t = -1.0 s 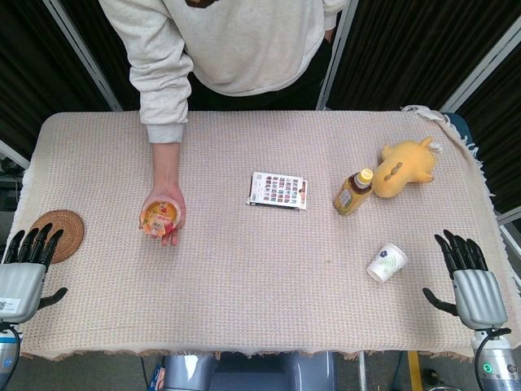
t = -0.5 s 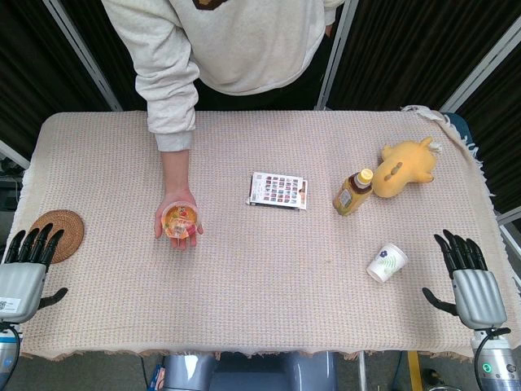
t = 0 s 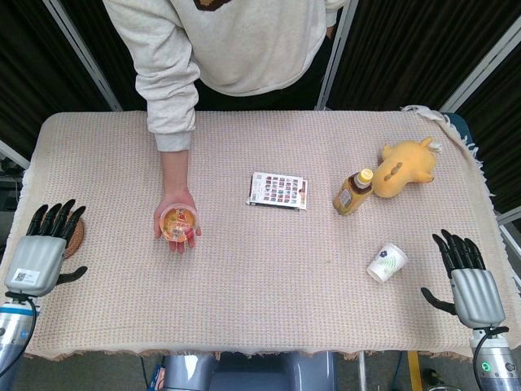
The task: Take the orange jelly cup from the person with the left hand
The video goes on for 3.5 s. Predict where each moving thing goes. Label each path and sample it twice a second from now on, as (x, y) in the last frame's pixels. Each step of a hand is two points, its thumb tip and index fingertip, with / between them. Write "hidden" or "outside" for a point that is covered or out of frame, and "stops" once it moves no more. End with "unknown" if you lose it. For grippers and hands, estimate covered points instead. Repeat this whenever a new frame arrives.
orange jelly cup: (178, 223) (174, 221) (173, 220) (179, 219) (190, 218) (152, 235) (130, 252) (128, 265)
left robot hand: (86, 268)/(85, 207) (127, 245)/(144, 188) (158, 241)/(182, 191) (176, 239)/(197, 197) (189, 236)/(208, 197) (151, 253)/(169, 213) (129, 268)/(147, 231) (123, 283)/(145, 240)

